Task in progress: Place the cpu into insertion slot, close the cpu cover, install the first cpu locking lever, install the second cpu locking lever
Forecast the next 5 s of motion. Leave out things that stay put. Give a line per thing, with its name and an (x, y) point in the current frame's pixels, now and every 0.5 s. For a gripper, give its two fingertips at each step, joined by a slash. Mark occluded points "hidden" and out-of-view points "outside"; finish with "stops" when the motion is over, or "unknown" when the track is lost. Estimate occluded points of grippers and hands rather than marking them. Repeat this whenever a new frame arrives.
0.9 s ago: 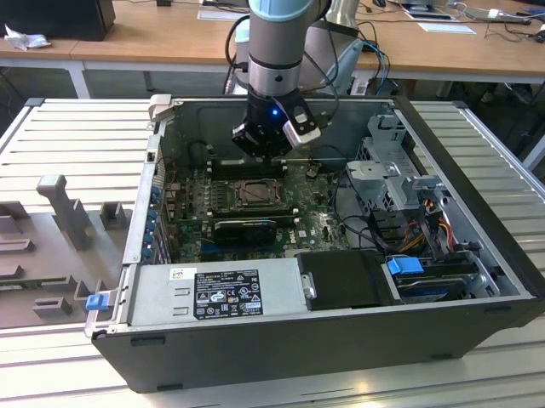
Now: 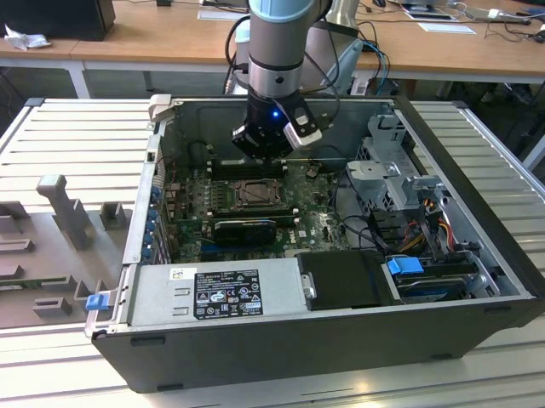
gripper: (266, 173)/(266, 173) (266, 170)/(266, 170) (267, 171)/(266, 171) (267, 178)/(267, 178) (268, 176)/(268, 176) (269, 184)/(268, 184) (269, 186)/(268, 186) (267, 195)/(266, 195) (256, 196)/(256, 196) (245, 201)/(244, 201) (243, 206)/(243, 206)

